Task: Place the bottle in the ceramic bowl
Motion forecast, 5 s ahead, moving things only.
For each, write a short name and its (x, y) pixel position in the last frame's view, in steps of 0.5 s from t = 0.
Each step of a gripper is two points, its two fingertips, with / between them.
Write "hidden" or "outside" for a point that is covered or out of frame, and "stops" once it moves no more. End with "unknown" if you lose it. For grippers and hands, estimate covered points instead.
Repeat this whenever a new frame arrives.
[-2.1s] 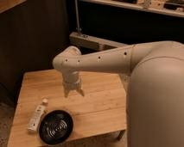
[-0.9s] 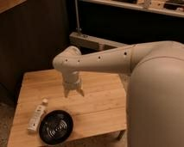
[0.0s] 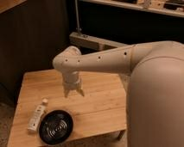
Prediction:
robot's right gripper: (65, 95)/(83, 94) (65, 95)/(83, 94) (65, 95)/(83, 94) (65, 95)/(83, 94) (65, 95)/(83, 94) (65, 95)/(83, 93) (67, 85)/(84, 87) (65, 84)/(82, 89) (56, 85)/(72, 90) (46, 89)/(63, 91) (45, 89)/(63, 91)

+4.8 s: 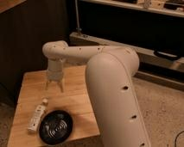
robot's right gripper: (46, 89)/(63, 91) (45, 89)/(62, 92) (45, 87)/(61, 91) (42, 87)/(58, 91) (38, 90)/(54, 94) (34, 93)/(50, 96) (31, 97)/(48, 98) (36, 100)/(53, 101) (37, 103)/(54, 103) (32, 106)/(49, 107) (30, 109)/(48, 109)

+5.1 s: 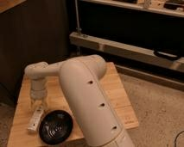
white-labeled plastic bottle: (37, 117) (37, 117) (34, 119) (36, 113) (50, 114) (54, 117) stops
robot's right gripper: (30, 109)/(48, 109) (27, 111)/(45, 111) (31, 113)/(41, 114) (37, 108)/(39, 108) (51, 106)/(53, 106) (54, 110)/(56, 110) (54, 110)/(56, 110) (54, 110)/(56, 110) (52, 111)/(58, 110) (45, 110)/(65, 110) (44, 110)/(66, 109)

